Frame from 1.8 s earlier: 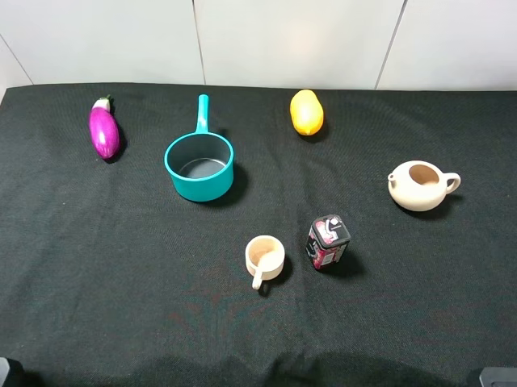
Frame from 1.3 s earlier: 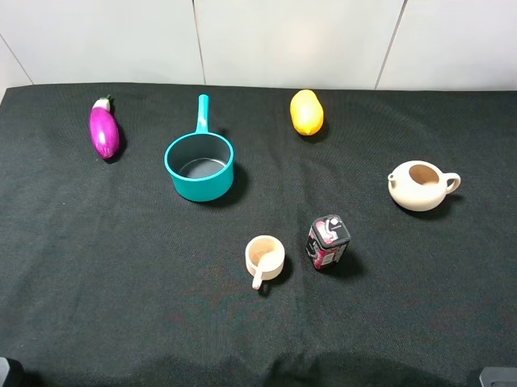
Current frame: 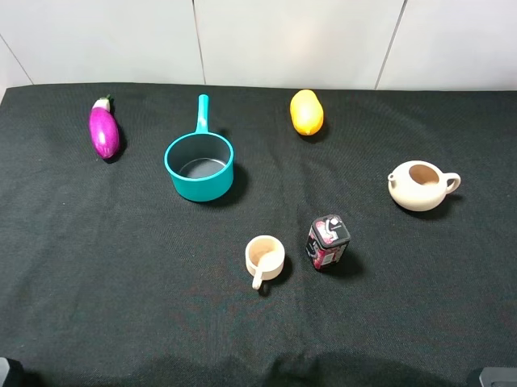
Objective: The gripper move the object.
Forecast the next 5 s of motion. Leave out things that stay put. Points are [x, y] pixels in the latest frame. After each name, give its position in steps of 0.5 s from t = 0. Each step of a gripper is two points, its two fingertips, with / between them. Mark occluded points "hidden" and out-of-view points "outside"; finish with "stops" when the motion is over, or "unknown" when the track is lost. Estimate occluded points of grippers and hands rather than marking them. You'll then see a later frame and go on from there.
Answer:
black robot gripper: outside outside [439, 118]/[492, 82] [363, 97]/[427, 63] [292, 85]/[356, 48] [232, 99]/[293, 62] [208, 120]/[267, 88] [194, 139]/[250, 112] [196, 155]/[247, 131] [207, 170]/[253, 146] [214, 176]/[256, 156]

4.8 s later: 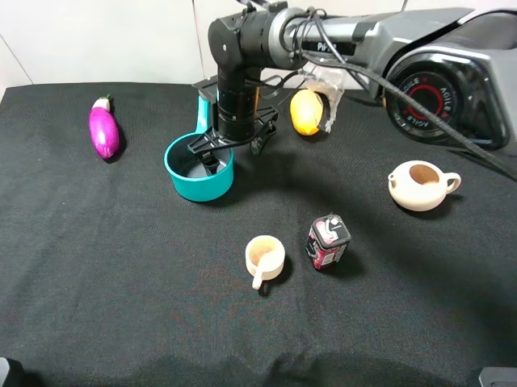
teal saucepan: [200, 160] [200, 160] [203, 162] [200, 157] [197, 153] [195, 140] [195, 122] [204, 95] [213, 68] [254, 61] [297, 51]
black robot gripper: [212, 176]/[257, 154] [216, 177]/[254, 159] [228, 173]/[238, 165] [226, 165]/[237, 158] [224, 158]/[235, 151] [223, 145]/[234, 138] [224, 127]/[235, 120] [233, 103]/[244, 97] [241, 79]/[252, 73] [278, 70]/[290, 65] [319, 60]/[331, 56]

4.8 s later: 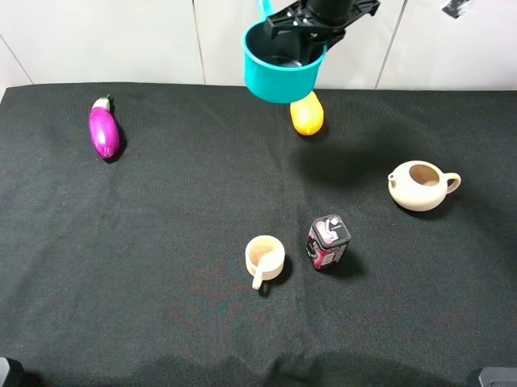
teal saucepan: [283, 56] [328, 42] [383, 54] [427, 69] [441, 98] [445, 116] [443, 126] [441, 132] [439, 136] stops
black robot gripper: [305, 65]/[317, 60] [349, 51]/[361, 46] [402, 63]/[414, 60] [446, 78]/[458, 75] [457, 108]/[468, 105] [458, 128]/[469, 127] [456, 141]/[467, 140] [448, 147]/[468, 148] [437, 150]/[472, 154] [429, 151]/[477, 157] [442, 139]/[494, 142]

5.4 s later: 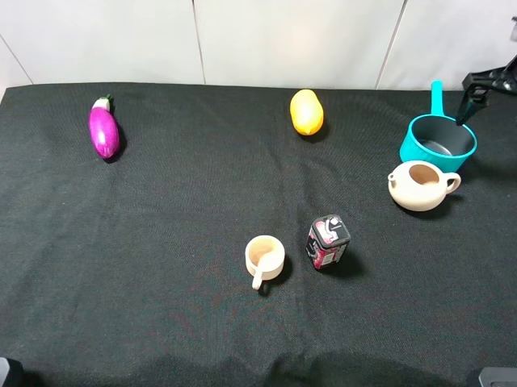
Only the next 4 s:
black robot gripper: [458, 124]/[512, 127] [487, 108]/[515, 110] outside outside outside outside outside outside outside

